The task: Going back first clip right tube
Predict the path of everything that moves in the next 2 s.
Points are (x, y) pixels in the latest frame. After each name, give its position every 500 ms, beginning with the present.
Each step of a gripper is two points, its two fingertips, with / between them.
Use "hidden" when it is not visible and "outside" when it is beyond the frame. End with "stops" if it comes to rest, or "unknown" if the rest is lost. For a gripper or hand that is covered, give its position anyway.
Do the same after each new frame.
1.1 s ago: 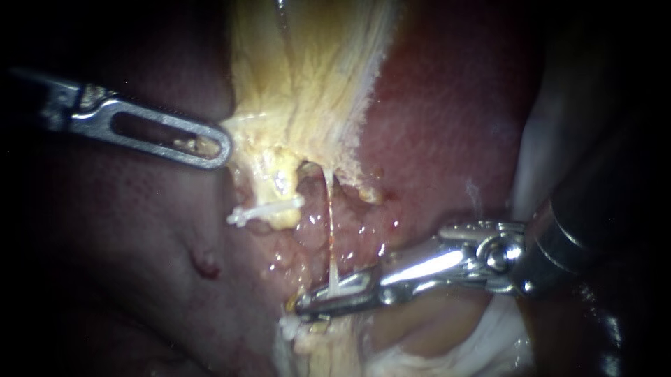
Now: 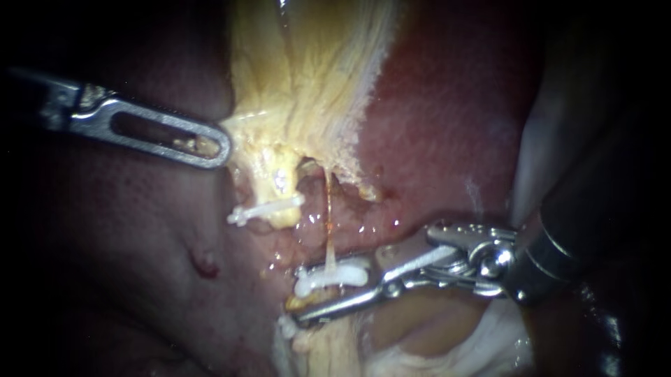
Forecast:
white surgical clip: (331, 278) (337, 272) (339, 271) (344, 269) (353, 267)
yellow gallbladder: (307, 84) (307, 84) (307, 84) (312, 84) (321, 84)
left gripper: (230, 150)/(226, 146) (230, 150)/(226, 146) (229, 150)/(226, 146) (246, 157)/(243, 153) (276, 168)/(272, 165)
right gripper: (297, 273)/(292, 319) (313, 237)/(310, 292) (358, 199)/(358, 258) (392, 183)/(396, 247) (410, 179)/(416, 246)

